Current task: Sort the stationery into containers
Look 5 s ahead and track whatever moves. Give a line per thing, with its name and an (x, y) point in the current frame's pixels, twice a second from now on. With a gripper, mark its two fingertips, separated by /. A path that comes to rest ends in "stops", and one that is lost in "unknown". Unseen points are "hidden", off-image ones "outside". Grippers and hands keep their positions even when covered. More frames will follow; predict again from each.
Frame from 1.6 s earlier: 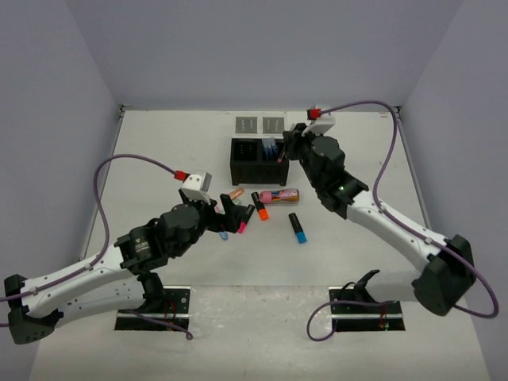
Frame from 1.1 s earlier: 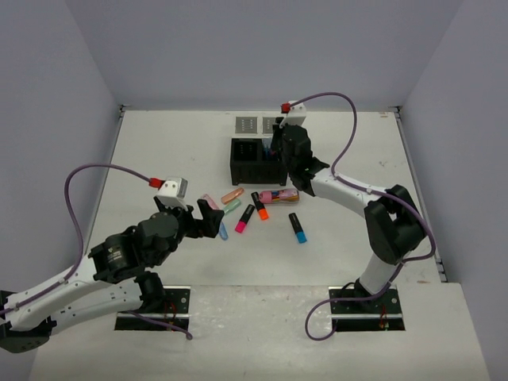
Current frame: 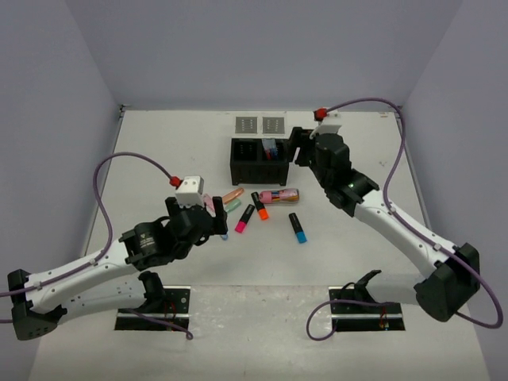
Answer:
black highlighter with blue cap: (298, 228) (296, 228) (294, 228) (290, 228) (282, 225) hidden hidden (240, 148) hidden hidden hidden
robot's left gripper: (194, 213)/(225, 213) (213, 214)/(243, 214) (214, 207)/(244, 207) (213, 208)/(242, 209) (238, 201)/(260, 203) (254, 199)/(267, 200) (243, 169)/(245, 169) (237, 137)/(239, 137) (237, 132)/(243, 131) (219, 141)/(245, 136) (194, 166)/(220, 164)
robot's right gripper: (285, 142)/(307, 142) (299, 199)/(326, 196) (293, 234)/(308, 230) (291, 235)/(298, 233) (265, 227)/(271, 222) (257, 220)/(263, 215) (260, 221)/(285, 206) (288, 213)/(314, 208) (280, 222)/(306, 215) (262, 216)/(277, 212) (260, 213)/(271, 208)

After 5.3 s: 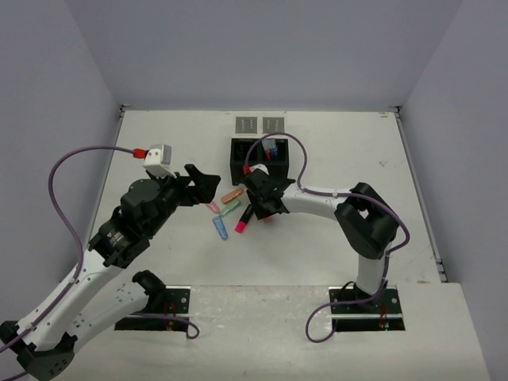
black highlighter with orange cap: (263, 208) (265, 213) (257, 211) (253, 208) (251, 188) (246, 153) hidden (251, 148) stops
black highlighter with pink cap: (245, 219) (243, 219) (243, 219) (243, 219) (243, 219) (243, 219) (243, 219) (243, 219) (243, 219) (251, 223) (257, 210)
robot's left gripper: (192, 177)/(218, 177) (191, 184)/(218, 184) (214, 196)/(235, 191) (244, 190)/(250, 188) (251, 179)/(252, 179) (238, 129)/(240, 129) (236, 136)/(251, 135) (207, 131)/(235, 124) (174, 171)/(202, 165) (177, 184)/(205, 180) (222, 198)/(242, 196)
robot's right gripper: (261, 213)/(271, 209) (260, 214)/(266, 212) (256, 220)/(263, 216) (252, 218)/(258, 213) (248, 213)/(274, 198) (291, 199)/(319, 196) (283, 210)/(310, 205) (259, 215)/(277, 211) (238, 224)/(253, 220) (248, 228)/(254, 227) (258, 221)/(264, 218)

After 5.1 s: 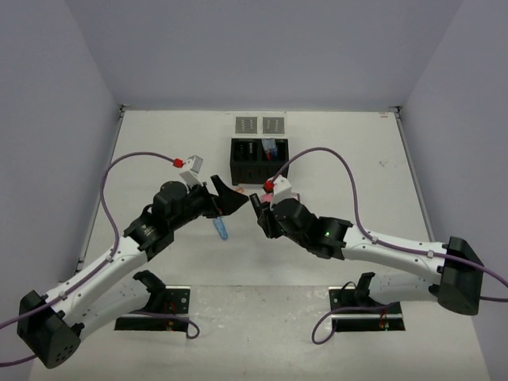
black highlighter with pink cap: (258, 209) (258, 206) (242, 175) (237, 141) hidden (241, 148) stops
small translucent pink marker: (210, 204) hidden (210, 204) (210, 204) (210, 204) (210, 204) (210, 204) (208, 206) (202, 171) (215, 121) (237, 103)
robot's left gripper: (228, 199)/(247, 197) (258, 201)/(260, 201) (244, 168)/(245, 168) (230, 127)/(232, 127) (224, 141)/(245, 137) (192, 175)/(212, 157) (194, 211)/(209, 199) (202, 206)/(205, 203) (194, 176)/(198, 173) (207, 107)/(212, 105) (236, 102)/(240, 101)
robot's right gripper: (259, 220)/(266, 217) (259, 218)/(264, 214) (265, 213)/(293, 204) (288, 206)/(316, 205) (283, 212)/(311, 209) stops

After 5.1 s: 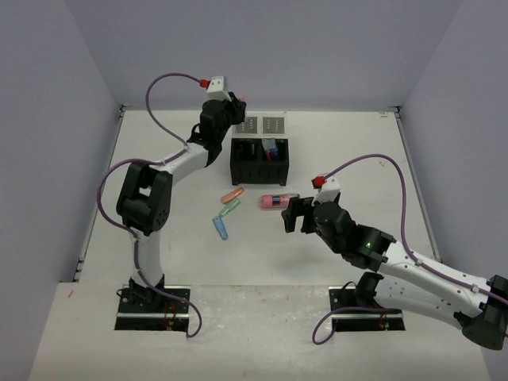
small translucent pink marker: (240, 102) (247, 116) (251, 128) stops
small translucent blue marker: (220, 228) (220, 228) (220, 228) (220, 228) (220, 228) (216, 229) (212, 222) hidden hidden hidden (245, 131)
robot's left gripper: (239, 104)/(244, 104) (241, 111)/(249, 111) (217, 109)/(241, 103) (204, 207)/(224, 195) (208, 230)/(225, 223) (214, 230)/(221, 228) (206, 225)/(211, 223) (225, 120)/(230, 118) (238, 105)/(244, 104) (239, 123)/(246, 122) (232, 110)/(256, 105)
robot's right gripper: (283, 212)/(311, 207) (282, 213)/(310, 208) (282, 213)/(310, 208) (292, 206)/(321, 205) (293, 207)/(321, 207) (294, 209)/(322, 209) (294, 210)/(323, 210) (297, 210)/(325, 211) (295, 209)/(323, 209) (294, 211)/(321, 210) (292, 212)/(319, 210)

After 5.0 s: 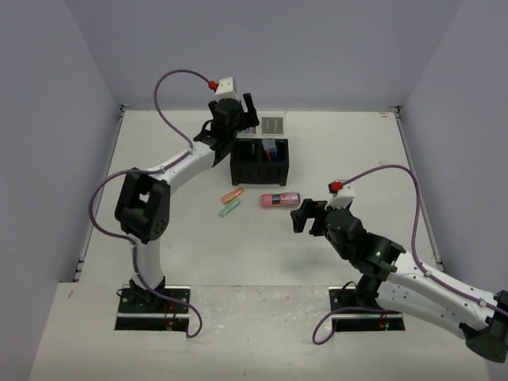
small translucent green marker: (229, 208) (229, 208) (229, 208) hidden (237, 206) (237, 212) hidden hidden hidden (248, 129) (250, 130)
robot's left gripper: (233, 115)/(255, 111) (214, 166)/(235, 166) (217, 208)/(231, 210) (227, 210)/(238, 212) (234, 204)/(243, 206) (237, 204)/(243, 205) (236, 172)/(242, 172) (238, 100)/(244, 98) (244, 109)/(249, 108) (239, 118)/(252, 115) (225, 99)/(255, 97)
robot's right gripper: (292, 212)/(319, 210) (292, 212)/(320, 209) (284, 220)/(310, 214) (283, 221)/(309, 214) (283, 221)/(309, 214) (283, 220)/(309, 213) (283, 220)/(309, 213) (284, 218)/(310, 212) (282, 218)/(307, 210) stops

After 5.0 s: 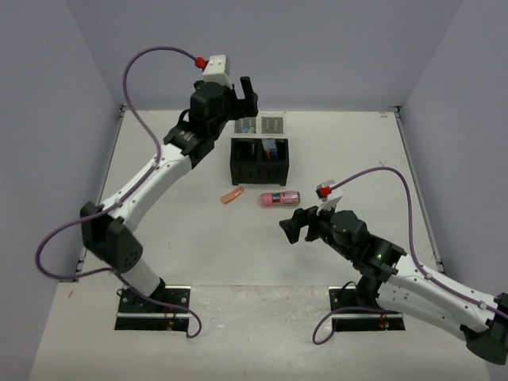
small translucent orange marker: (233, 195) (233, 195) (233, 195) (235, 195) (241, 207) (241, 168) hidden hidden hidden (245, 129) (245, 129)
robot's left gripper: (225, 99)/(255, 97) (204, 189)/(230, 195) (221, 194)/(241, 202) (227, 193)/(235, 196) (243, 209)/(247, 210) (235, 179)/(240, 180) (235, 118)/(240, 117) (241, 113)/(246, 113) (237, 115)/(252, 115) (216, 109)/(242, 100) (195, 183)/(219, 179)
robot's right gripper: (280, 222)/(305, 212) (281, 221)/(305, 210) (282, 222)/(305, 211) (282, 223)/(305, 211) (281, 222)/(305, 211) (281, 222)/(305, 211) (282, 222)/(305, 210) (282, 222)/(305, 210) (282, 222)/(305, 210) (278, 224)/(303, 212) (279, 219)/(293, 194)

